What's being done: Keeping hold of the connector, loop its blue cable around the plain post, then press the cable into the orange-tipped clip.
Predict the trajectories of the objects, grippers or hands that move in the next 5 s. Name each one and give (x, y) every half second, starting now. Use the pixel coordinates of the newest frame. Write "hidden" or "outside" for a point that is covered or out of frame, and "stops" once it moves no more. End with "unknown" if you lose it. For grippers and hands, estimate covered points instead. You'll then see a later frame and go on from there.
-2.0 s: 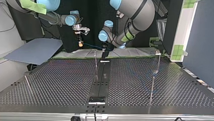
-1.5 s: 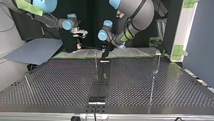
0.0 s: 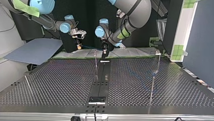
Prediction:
robot's left gripper: (105, 52) (105, 52) (104, 51) (103, 49) (103, 47) (101, 51) (102, 51) (103, 53) (102, 57) (101, 61) (104, 63)
robot's right gripper: (80, 47) (80, 47) (80, 47) (80, 45) (78, 45) (76, 47) (76, 48) (75, 49) (75, 50) (74, 55) (73, 58)

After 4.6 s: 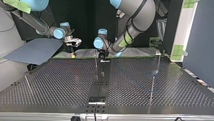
robot's left gripper: (102, 61) (104, 63) (105, 65) (107, 65) (107, 64) (107, 63) (108, 58) (105, 53) (103, 47) (97, 46) (96, 45)
robot's right gripper: (74, 56) (73, 58) (72, 59) (70, 60) (71, 60) (72, 59) stops

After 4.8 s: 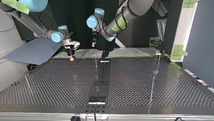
blue cable with connector: (124, 68) (124, 68) (124, 68) (125, 68) (127, 67) (128, 66) (129, 64) (130, 63) stops
robot's left gripper: (94, 45) (98, 45) (100, 45) (101, 45) (102, 46) (104, 46) (104, 46) (103, 45) (103, 46) (104, 48) (104, 49)
robot's right gripper: (73, 58) (73, 58) (74, 58) (77, 53) (81, 49) (79, 49) (78, 47) (79, 45) stops

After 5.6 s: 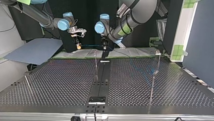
blue cable with connector: (131, 63) (129, 64) (128, 64) (128, 64) (128, 65) (128, 65) (128, 65) (127, 65) (126, 65) (124, 66) (123, 66)
robot's left gripper: (105, 49) (103, 48) (102, 48) (103, 49) (104, 50) (103, 51) (101, 52) (102, 52) (102, 53) (102, 57) (103, 59)
robot's right gripper: (80, 47) (78, 49) (76, 49) (77, 49) (77, 51) (76, 52) (76, 53) (76, 53) (75, 53) (73, 53) (72, 56)

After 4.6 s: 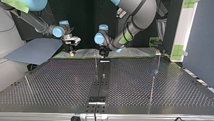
robot's left gripper: (102, 58) (104, 60) (105, 61) (105, 62) (104, 62) (106, 62) (104, 61) (104, 59) (104, 54) (103, 52) (101, 49)
robot's right gripper: (73, 54) (72, 56) (72, 57) (72, 58) (71, 59) (73, 58) (73, 58) (74, 57) stops

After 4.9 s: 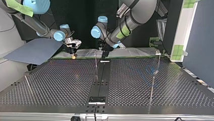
blue cable with connector: (127, 66) (126, 66) (126, 66) (127, 66) (127, 65) (127, 65) (127, 65) (127, 65) (127, 65) (125, 66) (122, 67)
robot's left gripper: (101, 49) (97, 48) (97, 49) (96, 50) (96, 49) (97, 48) (98, 48) (98, 48) (102, 50) (106, 46) (111, 41)
robot's right gripper: (75, 57) (75, 56) (75, 56) (75, 56) (76, 56) (76, 56) (76, 56) (76, 56) (76, 56) (74, 56) (68, 58)

